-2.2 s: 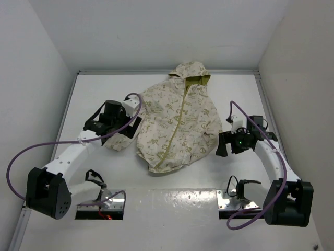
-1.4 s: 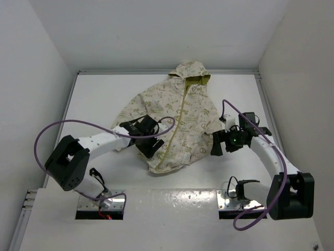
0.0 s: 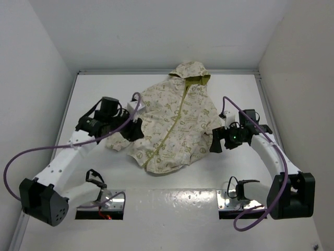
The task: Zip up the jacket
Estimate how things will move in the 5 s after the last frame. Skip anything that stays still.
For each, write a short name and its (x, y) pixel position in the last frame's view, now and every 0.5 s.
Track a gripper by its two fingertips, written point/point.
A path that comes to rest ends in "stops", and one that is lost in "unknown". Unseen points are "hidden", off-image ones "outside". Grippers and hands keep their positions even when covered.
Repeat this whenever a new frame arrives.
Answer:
robot's left gripper: (139, 131)/(144, 136) (152, 161)/(155, 166) (146, 151)/(154, 160) (141, 139)/(152, 147) (138, 138)/(138, 138) (123, 127)/(124, 127) (151, 132)/(155, 138) (150, 151)/(155, 154) (148, 157)/(154, 159) (153, 159)/(153, 159) (161, 134)/(161, 135)
robot's right gripper: (210, 150)/(223, 146) (209, 149)/(222, 144) (200, 144)/(211, 137) (183, 153)/(192, 142) (184, 152)/(195, 143) (187, 152)/(199, 143) (187, 151)/(199, 144) (188, 146)/(201, 141) (188, 146)/(199, 140) (186, 146)/(197, 139) (180, 148)/(187, 143)

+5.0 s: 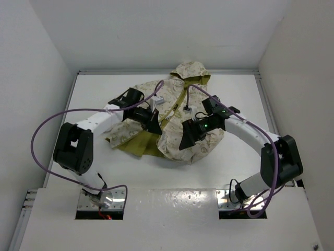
robot's left gripper: (162, 133)/(162, 134) (173, 137)/(173, 137) (177, 132)/(177, 132) (177, 131)/(178, 131) (172, 127)/(175, 131) (158, 124)/(162, 129) (115, 128)/(125, 134) (107, 133)/(115, 139) (108, 138)/(115, 144) (110, 143)/(117, 149) (116, 146)/(117, 146)
robot's right gripper: (179, 148)/(187, 144) (173, 145)/(181, 141) (171, 144)/(176, 141) (175, 143)/(177, 142) (176, 141)/(176, 141) (179, 136)/(179, 136) (181, 139)/(181, 139) stops

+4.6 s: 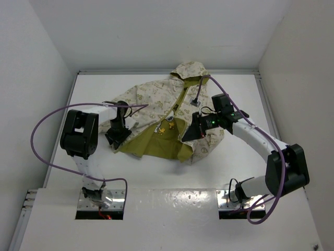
cream patterned hooded jacket: (168, 116) (167, 116) (168, 115) (171, 116) (173, 119) (174, 119) stops
robot's left gripper: (111, 145)/(116, 149) (118, 136)/(118, 137) (126, 114)/(126, 114) (154, 109)/(154, 109) (167, 111)/(167, 111) (169, 113)/(169, 113) (167, 115)/(167, 115) (168, 114)/(168, 114) (169, 115)/(170, 115) (168, 118)/(169, 118) (168, 121)/(168, 121)
robot's right gripper: (182, 140)/(182, 140) (182, 140)/(182, 140) (188, 132)/(188, 132) (176, 122)/(176, 122) (175, 126)/(175, 126) stops

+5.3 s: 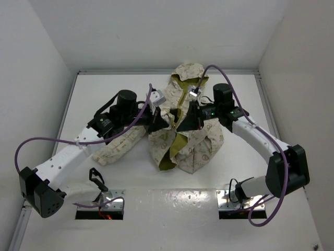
robot's left gripper: (169, 124)/(169, 124) (169, 130)/(169, 130) (168, 129)/(169, 129) (170, 132)/(171, 133) (166, 129)/(169, 139) (157, 134)/(160, 142) (161, 139)/(163, 142) (163, 135)/(167, 136) (164, 129)/(165, 129) (163, 131)/(163, 131) (158, 140)/(158, 140)
robot's right gripper: (176, 129)/(176, 129) (176, 134)/(176, 134) (176, 130)/(176, 130) (176, 139)/(176, 139) (175, 138)/(175, 138) (174, 139)/(174, 139) (172, 133)/(172, 133) (169, 131)/(169, 131) (168, 133)/(168, 133) (169, 131)/(169, 131) (175, 130)/(175, 129)

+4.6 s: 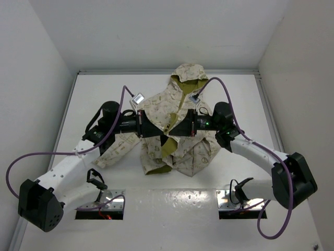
robot's left gripper: (162, 132)/(162, 132) (158, 142)/(158, 142) (157, 144)/(157, 144) (158, 146)/(158, 146) (156, 146)/(156, 146) (155, 149)/(155, 149) (151, 145)/(151, 145) stops
robot's right gripper: (169, 131)/(170, 131) (176, 132)/(177, 129) (169, 135)/(169, 132) (167, 144)/(166, 141) (161, 147)/(160, 144) (159, 143)/(158, 140) (164, 141)/(163, 139) (161, 144)/(160, 141) (157, 142)/(156, 138) (156, 143)/(154, 140) (156, 147)/(155, 144)

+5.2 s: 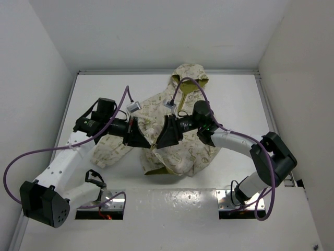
robot's left gripper: (151, 146)/(151, 146) (151, 146)/(151, 146) (151, 146)/(151, 146) (152, 146)/(152, 146) (152, 147)/(152, 147) (150, 148)/(150, 153) (146, 136)/(149, 138) (148, 134)/(149, 135) (149, 133)/(149, 133) (149, 134)/(149, 134) (144, 137)/(144, 137)
robot's right gripper: (156, 146)/(154, 144) (154, 147)/(152, 145) (153, 147)/(152, 146) (154, 144)/(154, 144) (157, 141)/(157, 141) (157, 136)/(157, 136) (153, 132)/(153, 132) (152, 131)/(152, 131) (152, 130)/(152, 130) (149, 131)/(150, 131) (150, 133)/(150, 133)

